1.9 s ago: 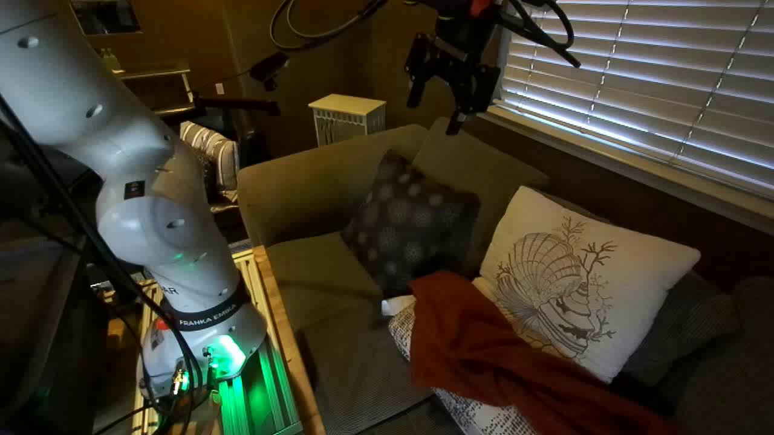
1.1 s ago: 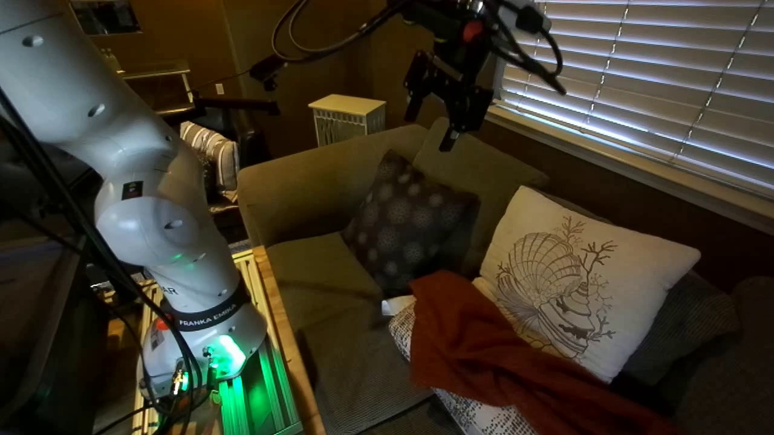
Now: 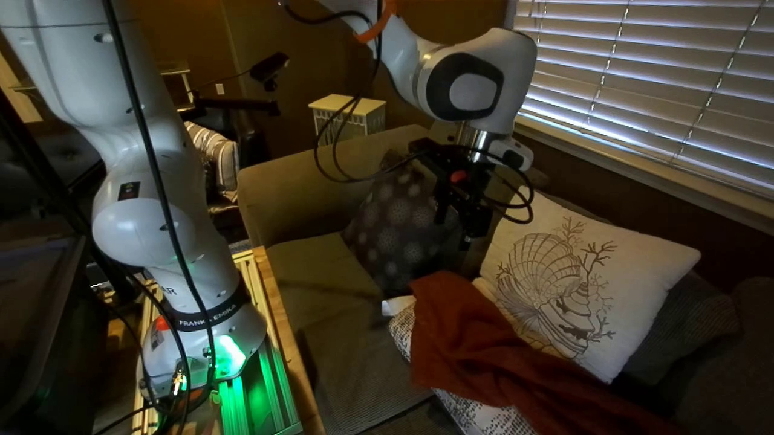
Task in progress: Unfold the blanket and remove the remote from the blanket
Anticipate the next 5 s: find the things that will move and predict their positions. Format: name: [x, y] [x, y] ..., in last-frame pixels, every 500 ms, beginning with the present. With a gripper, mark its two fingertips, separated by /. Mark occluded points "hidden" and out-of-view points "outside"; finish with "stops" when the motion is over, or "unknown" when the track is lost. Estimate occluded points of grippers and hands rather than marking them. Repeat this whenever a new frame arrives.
gripper: [464, 249]/[441, 226] [468, 255]/[445, 232] [459, 270]/[437, 247] [457, 299]/[440, 273] [471, 332]/[456, 302] [476, 344]/[462, 313] [467, 354]/[454, 323] [470, 375]/[458, 341] [484, 370]/[471, 338] [483, 359]/[475, 340] [482, 339]/[481, 336]

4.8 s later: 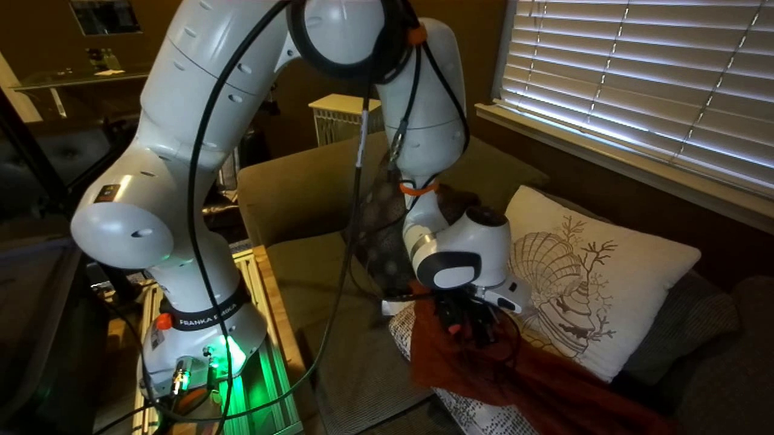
gripper: [481, 347]/[477, 339] [493, 337]/[492, 335] [520, 323]/[519, 321] [521, 301]/[520, 299] [532, 306]/[530, 304] [529, 294]/[524, 288] [530, 292]/[518, 271] [523, 279]/[507, 252] [505, 264]/[489, 238] [478, 289]/[461, 261] [462, 328]/[446, 296]

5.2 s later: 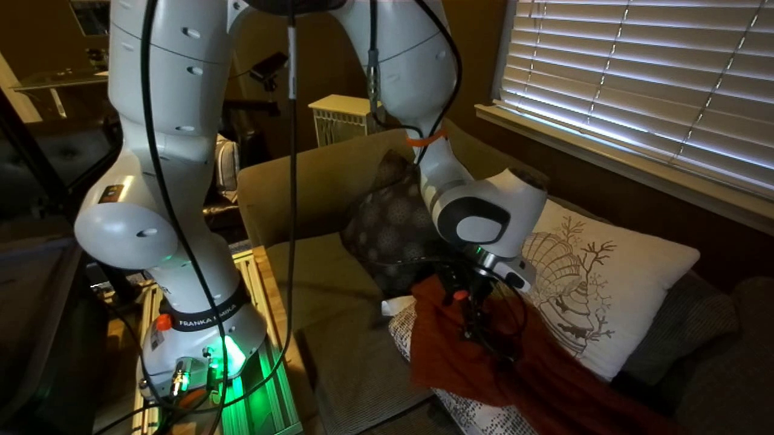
black remote control: [490, 341] [490, 341] [490, 341] [490, 341] [490, 341] [490, 341] [490, 341] [490, 341] [491, 340] [494, 336] [501, 327]
gripper: [463, 340]/[447, 308] [481, 351]/[468, 321] [491, 365]/[483, 335] [504, 368]/[497, 339] [510, 362]/[504, 335] [502, 355]/[498, 329] [500, 357]/[497, 330] [501, 356]/[499, 331] [502, 353]/[501, 335] [506, 348]/[504, 330] [506, 339]/[504, 321]

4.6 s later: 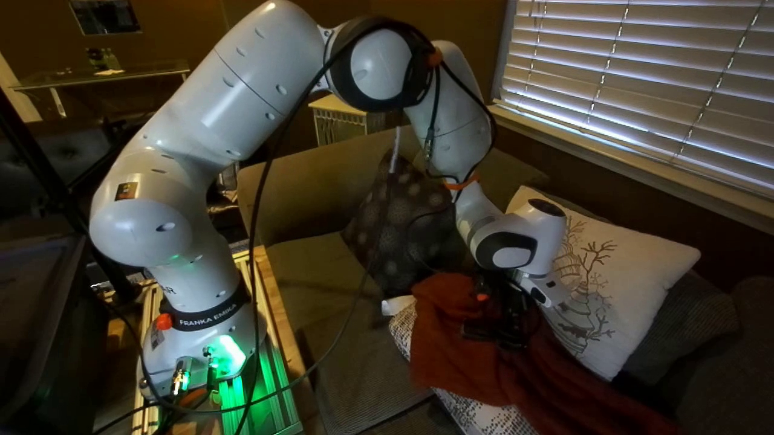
black remote control: [495, 335] [502, 326] [513, 313] [544, 278] [577, 249] [585, 245] [606, 225] [624, 202] [615, 205] [612, 206] [605, 210]
gripper: [505, 346]/[504, 328] [508, 337]/[506, 319] [528, 326]/[522, 308] [565, 289]/[553, 271] [605, 248]/[583, 236] [607, 249]/[584, 237] [643, 217]/[611, 215] [657, 188]/[621, 192] [637, 193]/[604, 198] [632, 196]/[601, 201] [623, 204]/[593, 209]

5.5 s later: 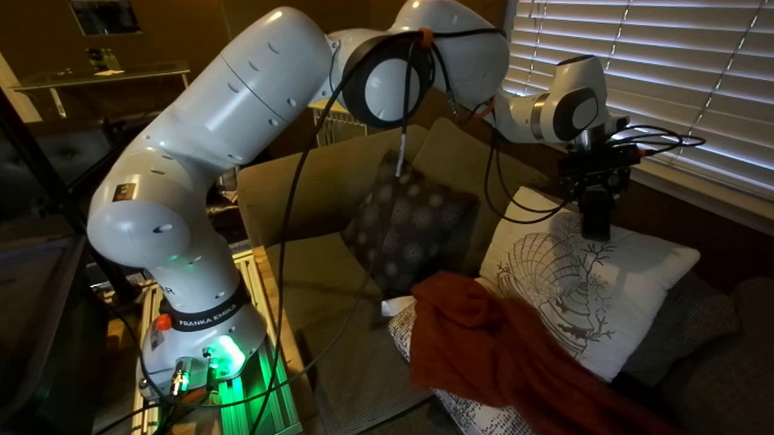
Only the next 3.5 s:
gripper: [612, 206]/[584, 210] [607, 206]/[580, 210] [608, 206]/[579, 210] [615, 201]/[575, 207] [621, 194]/[579, 201] [634, 168]/[588, 175] [633, 148]/[585, 151] [628, 143]/[579, 146]

